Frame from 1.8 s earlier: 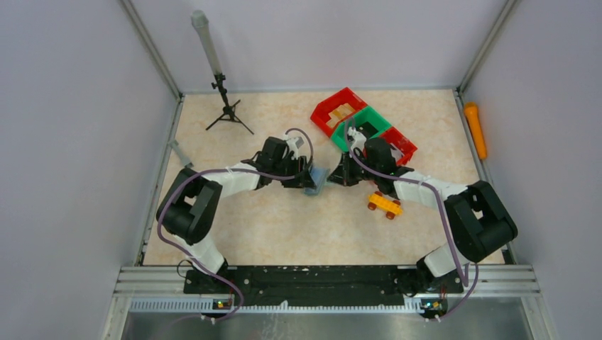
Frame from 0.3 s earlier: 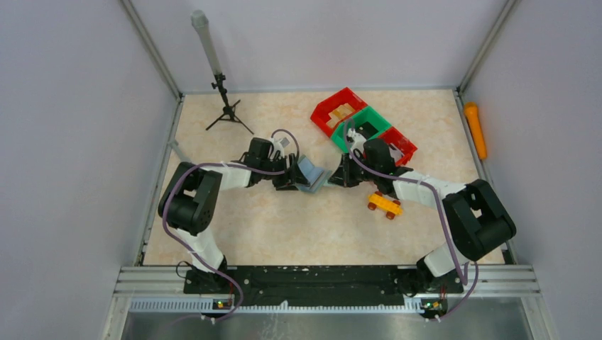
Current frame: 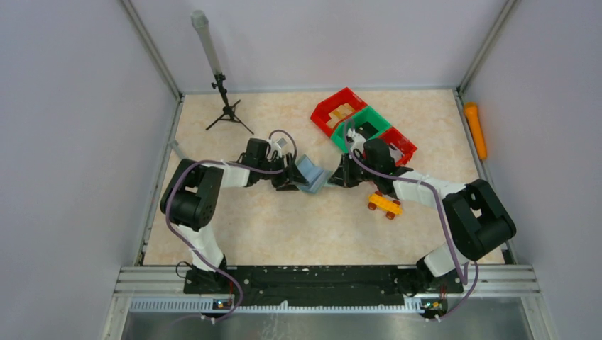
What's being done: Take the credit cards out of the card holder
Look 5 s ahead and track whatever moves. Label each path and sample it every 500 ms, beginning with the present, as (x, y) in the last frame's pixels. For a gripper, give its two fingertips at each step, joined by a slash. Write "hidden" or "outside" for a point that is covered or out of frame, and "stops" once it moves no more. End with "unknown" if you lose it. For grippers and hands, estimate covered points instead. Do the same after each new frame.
robot's left gripper: (300, 187)/(308, 183) (300, 187)/(303, 186) (302, 188)/(302, 188) (303, 187)/(304, 187) (302, 188)/(303, 187) (282, 182)/(295, 177) (283, 181)/(304, 182) (294, 178)/(316, 185) (301, 183)/(309, 185) (301, 185)/(302, 185) (303, 178)/(303, 178)
robot's right gripper: (329, 181)/(329, 181) (330, 181)/(330, 181) (326, 185)/(342, 184) (328, 183)/(338, 184) (337, 188)/(338, 188) (336, 190)/(336, 190) (334, 190)/(334, 190) (332, 189)/(332, 189) (332, 189)/(332, 189) (328, 190)/(339, 188) (318, 185)/(333, 185)

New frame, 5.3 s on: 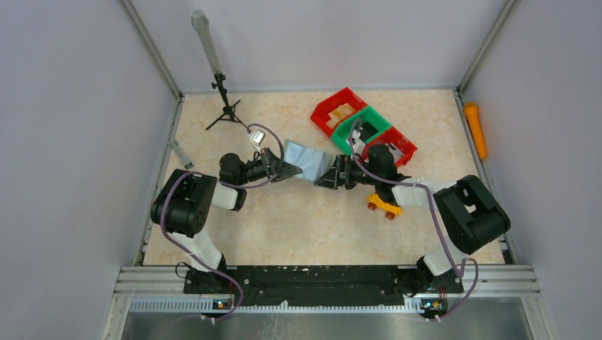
light blue card holder: (308, 162) (308, 162) (308, 162) (308, 162) (311, 164) (312, 166) (312, 168) (315, 173) (318, 173) (315, 172) (310, 173)
robot's left gripper: (301, 170)/(301, 170) (301, 171)/(301, 170) (301, 170)/(301, 170) (302, 170)/(302, 170) (304, 173)/(304, 173) (304, 173)/(304, 173) (300, 177)/(311, 178) (296, 179)/(318, 189) (291, 177)/(314, 189) (289, 178)/(303, 183) (283, 174)/(300, 177)

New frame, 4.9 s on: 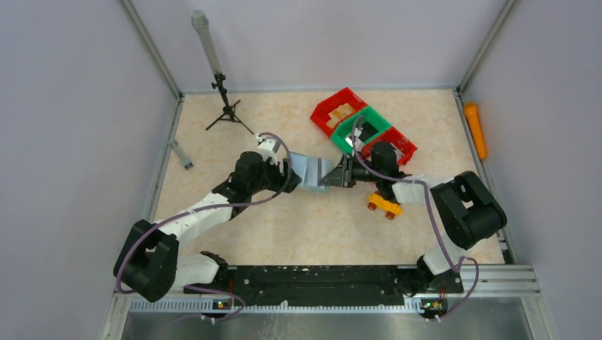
robot's left gripper: (284, 175)/(301, 179) (284, 175)/(302, 176) (298, 177)/(301, 177) (301, 179)/(301, 180) (299, 178)/(299, 178) (301, 178)/(301, 178) (303, 179)/(303, 179) (305, 182)/(305, 182) (302, 182)/(302, 182) (297, 177)/(298, 177) (298, 177)/(298, 177)

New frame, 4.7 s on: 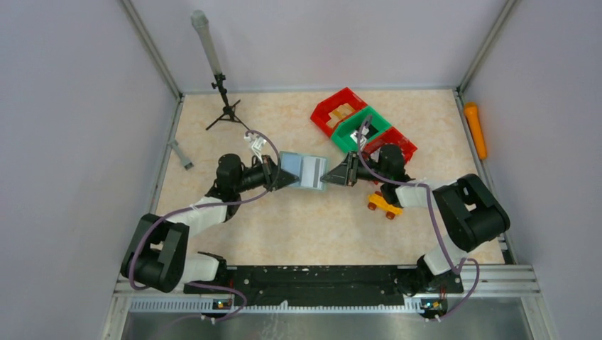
light blue card holder: (303, 171) (303, 171) (306, 174) (313, 180) (315, 181) (315, 184) (315, 188) stops
silver credit card: (311, 172) (310, 172) (311, 175) (316, 179) (315, 178) (312, 181) (307, 185) (306, 187) stops
robot's left gripper: (298, 177)/(298, 177) (298, 178)/(299, 178) (302, 180)/(302, 181) (308, 186)/(308, 186) (309, 186)/(309, 187) (305, 186)/(312, 188) (306, 186)/(322, 191) (309, 189)/(326, 196) (296, 184)/(306, 185) (300, 187)/(309, 186) (304, 185)/(304, 185)
robot's right gripper: (321, 179)/(322, 178) (320, 179)/(320, 179) (319, 182)/(319, 182) (317, 184)/(320, 183) (315, 184)/(319, 183) (316, 187)/(316, 187) stops

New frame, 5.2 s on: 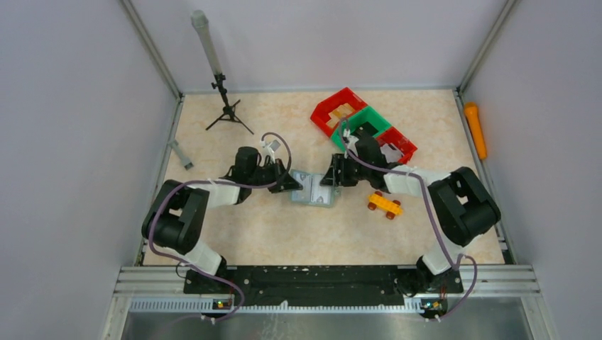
light blue card holder: (312, 189) (310, 187) (311, 176) (314, 170) (314, 168) (312, 170) (310, 172) (313, 169) (318, 166) stops
silver credit card: (302, 187) (300, 185) (301, 176) (304, 170) (304, 169) (302, 170) (301, 172) (304, 169) (309, 166) stops
robot's left gripper: (302, 187)/(302, 187) (300, 185)/(300, 185) (306, 168)/(306, 168) (306, 171)/(306, 171) (305, 169)/(305, 169) (302, 171)/(303, 171) (301, 173)/(301, 173) (305, 169)/(305, 169) stops
robot's right gripper: (322, 183)/(331, 183) (327, 176)/(331, 175) (320, 177)/(322, 177) (320, 162)/(335, 161) (317, 161)/(323, 159) (322, 165)/(329, 163) (318, 169)/(322, 167) (310, 174)/(313, 172) (313, 172)/(314, 171) (317, 170)/(317, 170) (319, 169)/(319, 169)

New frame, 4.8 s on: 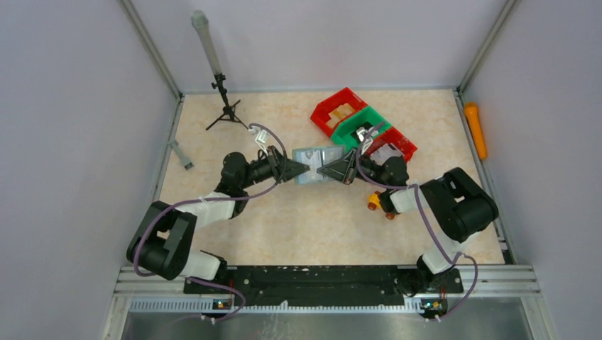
light blue card holder: (318, 165) (317, 165) (312, 163) (307, 166) (300, 169) stops
silver credit card: (311, 165) (312, 165) (315, 163) (319, 162) (334, 152) (349, 144) (372, 153) (376, 159) stops
robot's left gripper: (308, 166)/(309, 167) (307, 168)/(307, 168) (304, 167)/(304, 167) (301, 168)/(302, 168) (295, 171)/(295, 171) stops
robot's right gripper: (318, 169)/(318, 169) (319, 169)/(319, 169) (323, 166)/(323, 166) (325, 164)/(325, 164) (340, 157)/(340, 157) (353, 147)/(353, 147) (380, 149)/(380, 149) (381, 160)/(381, 160) (380, 162)/(380, 162) (375, 165)/(387, 155) (383, 150)/(398, 141)

